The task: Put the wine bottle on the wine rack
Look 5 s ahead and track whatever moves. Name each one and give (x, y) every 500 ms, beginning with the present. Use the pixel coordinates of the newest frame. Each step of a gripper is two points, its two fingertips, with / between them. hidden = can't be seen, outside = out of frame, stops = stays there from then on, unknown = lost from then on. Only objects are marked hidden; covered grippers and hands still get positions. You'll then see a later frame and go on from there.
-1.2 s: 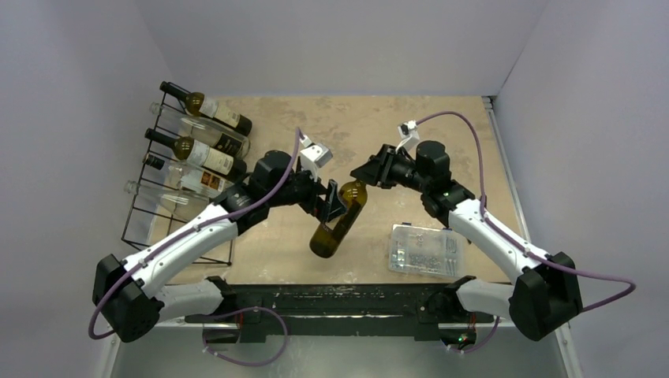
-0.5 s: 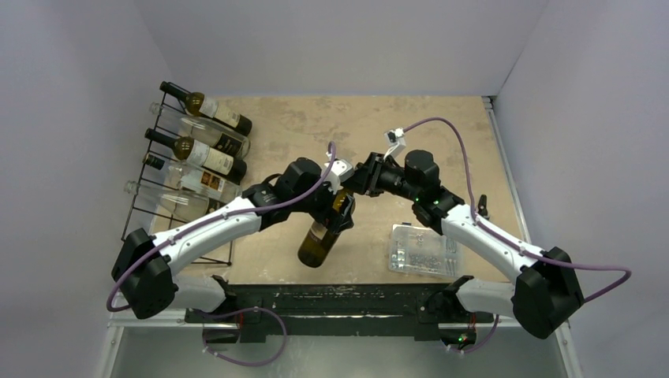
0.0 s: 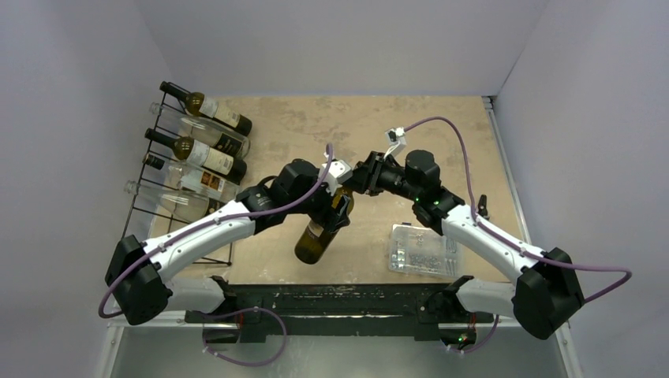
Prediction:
dark green wine bottle: (326, 221) (319, 218) (312, 213) (268, 208) (210, 213) (185, 218) (182, 227) (184, 234) stops
robot's left gripper: (333, 205)/(348, 221) (325, 205)/(340, 222) (315, 201)/(332, 217) (267, 192)/(292, 196) (193, 211)/(214, 192) (172, 227)/(184, 202) (170, 239)/(179, 214) (175, 247)/(182, 222) stops
robot's right gripper: (339, 179)/(343, 179) (334, 179)/(346, 178) (355, 165)/(375, 162) (362, 168)/(386, 166) (361, 173)/(386, 171) (357, 177)/(381, 174) (354, 177)/(378, 175) (354, 177)/(377, 176) (358, 178)/(381, 177) stops

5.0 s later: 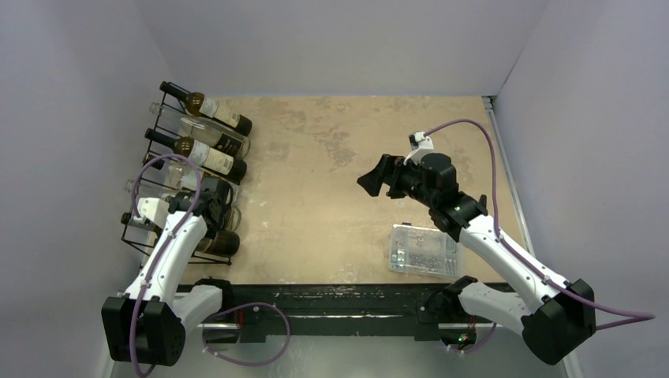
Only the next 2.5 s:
robot's left gripper: (176, 249)/(182, 224) (172, 253)/(181, 222) (177, 251)/(189, 218) (176, 213)/(199, 185) (195, 160)/(230, 159) (175, 152)/(215, 157)
robot's right gripper: (360, 179)/(383, 178) (359, 180)/(382, 180) (361, 179)/(385, 178) (377, 159)/(404, 156) (422, 145)/(455, 139) (483, 142)/(519, 140)

